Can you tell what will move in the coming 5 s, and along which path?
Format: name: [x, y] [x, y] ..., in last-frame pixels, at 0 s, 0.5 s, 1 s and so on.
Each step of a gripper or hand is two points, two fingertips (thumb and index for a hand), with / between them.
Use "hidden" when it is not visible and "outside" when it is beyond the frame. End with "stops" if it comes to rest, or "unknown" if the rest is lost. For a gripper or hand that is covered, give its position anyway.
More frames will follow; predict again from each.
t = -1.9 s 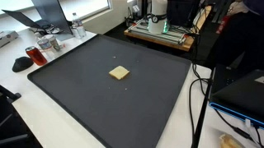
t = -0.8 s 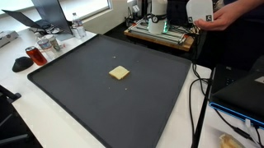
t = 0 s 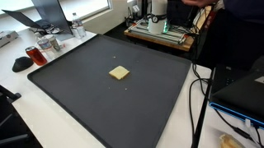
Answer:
human hand: [192, 0]/[182, 0] [191, 0]/[181, 0] [202, 17]/[197, 20] [211, 30]/[208, 34] outside outside outside outside outside outside outside
gripper: outside outside outside outside outside outside outside outside outside [133, 0]/[134, 0] [123, 30]/[123, 30]

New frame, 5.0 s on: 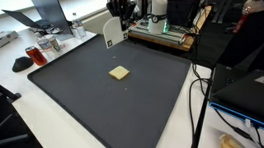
white plastic scraper with markers: [115, 33] [112, 50] [113, 58] [107, 59] [105, 58] [110, 58] [113, 62] [116, 67] [118, 70] [114, 70] [105, 65]
gripper: [123, 30]/[123, 30] [119, 47]/[120, 48] [120, 55]/[120, 55] [115, 58]/[115, 58] [112, 56]/[113, 57] [118, 55]/[119, 56] [122, 61]/[122, 61] [125, 65]/[125, 66] [128, 69]/[128, 69] [125, 68]/[125, 69] [112, 63]/[112, 63]

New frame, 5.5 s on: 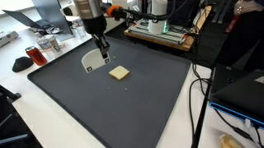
white plastic scraper with markers: [95, 60] [95, 57] [96, 56] [99, 57] [100, 58] [98, 57] [102, 55] [107, 53] [113, 52] [122, 55] [125, 55]
gripper: [105, 57]/[105, 57] [103, 53]/[103, 53] [104, 53]/[105, 53] [107, 54]/[107, 54] [108, 55]/[108, 55] [106, 56]/[106, 56] [108, 54]/[108, 54] [113, 52]/[113, 52] [122, 53]/[122, 53] [131, 55]/[131, 55] [131, 59]/[132, 59]

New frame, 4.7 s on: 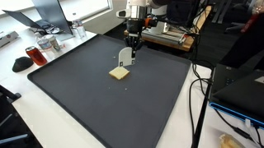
white plastic scraper with markers: [127, 57] [124, 54] [122, 51] [120, 48] [120, 54] [123, 55] [125, 64] [122, 68] [121, 70] [121, 71] [120, 72]
gripper: [133, 57]/[133, 57] [128, 58]/[129, 58] [120, 51]/[120, 51] [125, 45]/[126, 45] [126, 51]/[127, 51] [128, 52]/[129, 52] [131, 59]/[131, 60] [128, 63]/[129, 64] [127, 65]/[127, 66] stops

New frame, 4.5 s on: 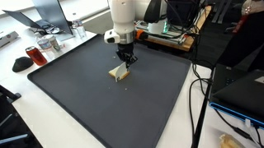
white plastic scraper with markers: [121, 72] [120, 72] [119, 73] [118, 74] [119, 74] [121, 71] [126, 67] [132, 62] [135, 60] [133, 56] [130, 54]
bread crust strip: [124, 76] [123, 76] [123, 77] [122, 78] [122, 77] [124, 76] [125, 74] [129, 72] [138, 75] [141, 76] [141, 76]
gripper: [127, 67]/[127, 67] [128, 67]/[128, 68] [126, 68]/[127, 69] [124, 70]/[125, 70] [125, 69]/[125, 69] [126, 67]/[127, 67] [130, 62]/[131, 62] [136, 58]/[137, 58] [140, 56]/[141, 56] [137, 51]/[137, 51] [134, 49]/[135, 49]

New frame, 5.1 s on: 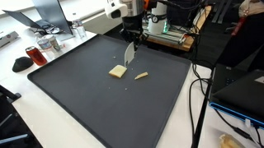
white plastic scraper with markers: [130, 54] [134, 61] [138, 67] [141, 72] [135, 71] [124, 69] [113, 66] [103, 61] [100, 58] [101, 53] [110, 45]
gripper: [134, 50]/[135, 50] [135, 56]/[136, 56] [143, 60]/[143, 61] [146, 65]/[147, 66] [139, 63]/[140, 64] [129, 62]/[130, 62] [119, 59]/[120, 60] [110, 56]/[110, 56] [108, 56]/[109, 56] [110, 54]/[110, 54] [117, 45]/[118, 45]

